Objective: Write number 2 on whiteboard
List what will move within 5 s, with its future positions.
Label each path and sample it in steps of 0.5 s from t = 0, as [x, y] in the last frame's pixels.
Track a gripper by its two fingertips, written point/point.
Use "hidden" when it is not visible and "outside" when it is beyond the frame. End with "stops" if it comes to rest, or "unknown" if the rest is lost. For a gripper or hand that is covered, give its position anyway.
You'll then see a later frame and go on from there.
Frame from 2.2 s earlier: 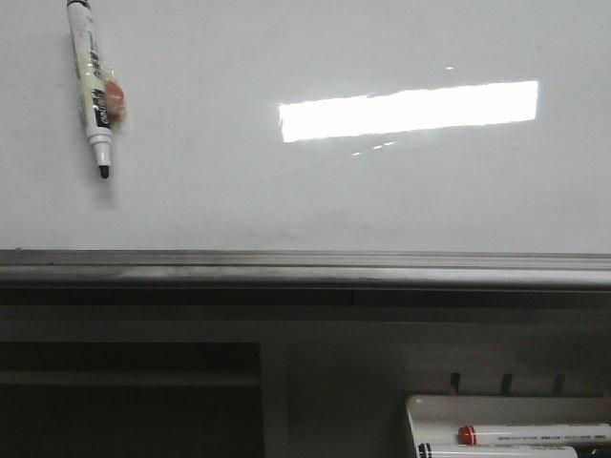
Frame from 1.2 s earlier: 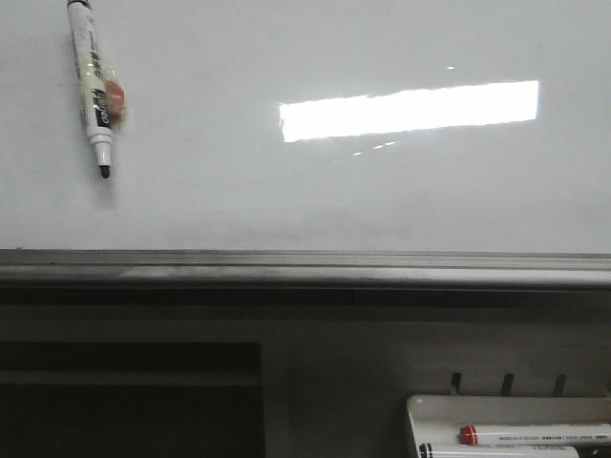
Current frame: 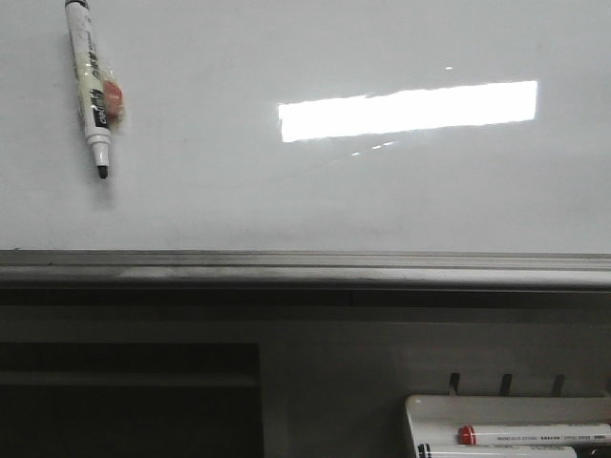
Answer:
black whiteboard marker with taped red magnet: [92, 85] [92, 85] [92, 85] [100, 84] [120, 82] [187, 105] [219, 122] [246, 101] [273, 73] [275, 17] [283, 15]
left gripper: outside outside [52, 52]/[0, 57] [127, 113]/[73, 129] [143, 135]/[111, 130] [155, 198]/[119, 151] [174, 222]/[143, 160] [117, 163]/[89, 131] [42, 87]/[15, 93] outside outside
right gripper: outside outside outside outside outside [554, 52]/[587, 67] [309, 81]/[343, 90] [264, 65]/[296, 73] [284, 36]/[313, 46] outside outside

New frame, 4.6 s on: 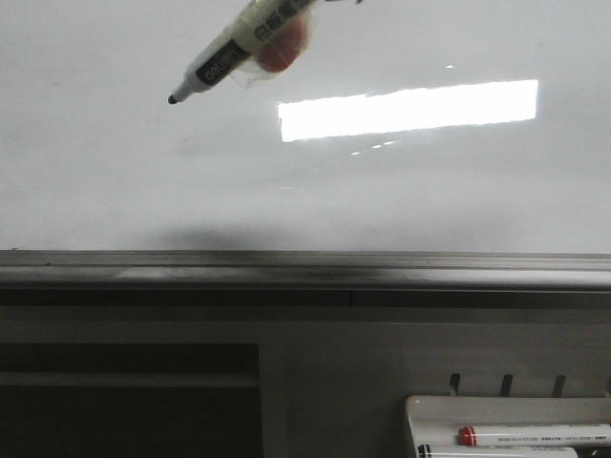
black whiteboard marker with taped red magnet: [275, 19] [285, 13] [281, 2] [338, 32] [348, 72] [338, 49] [295, 18] [244, 32] [192, 34] [110, 82] [103, 85]
left gripper: outside outside outside outside outside outside [175, 72]/[137, 38] [224, 152]/[182, 90] [189, 148]/[143, 109] [140, 160]/[97, 150] [140, 156]/[105, 162]
right gripper: outside outside outside [354, 5]/[374, 10] [357, 44]/[378, 50] outside outside outside outside outside outside

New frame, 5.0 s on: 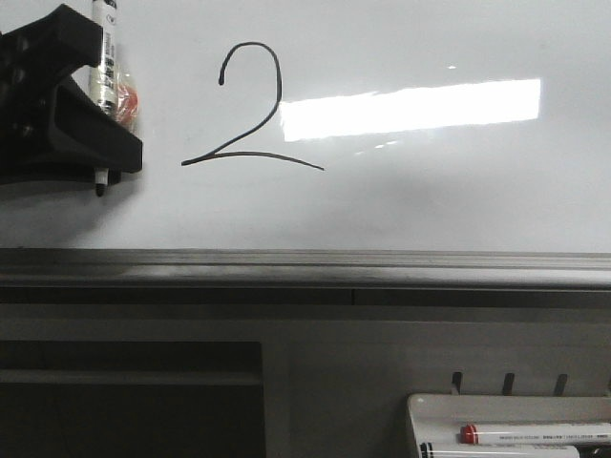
black whiteboard marker with taped red magnet: [103, 85] [51, 63] [79, 82] [95, 94] stops
left gripper: [140, 156]/[105, 162] [92, 134]/[57, 143] [108, 135]/[63, 152] [101, 95]/[45, 120] [74, 33]/[12, 65] outside outside outside outside outside outside

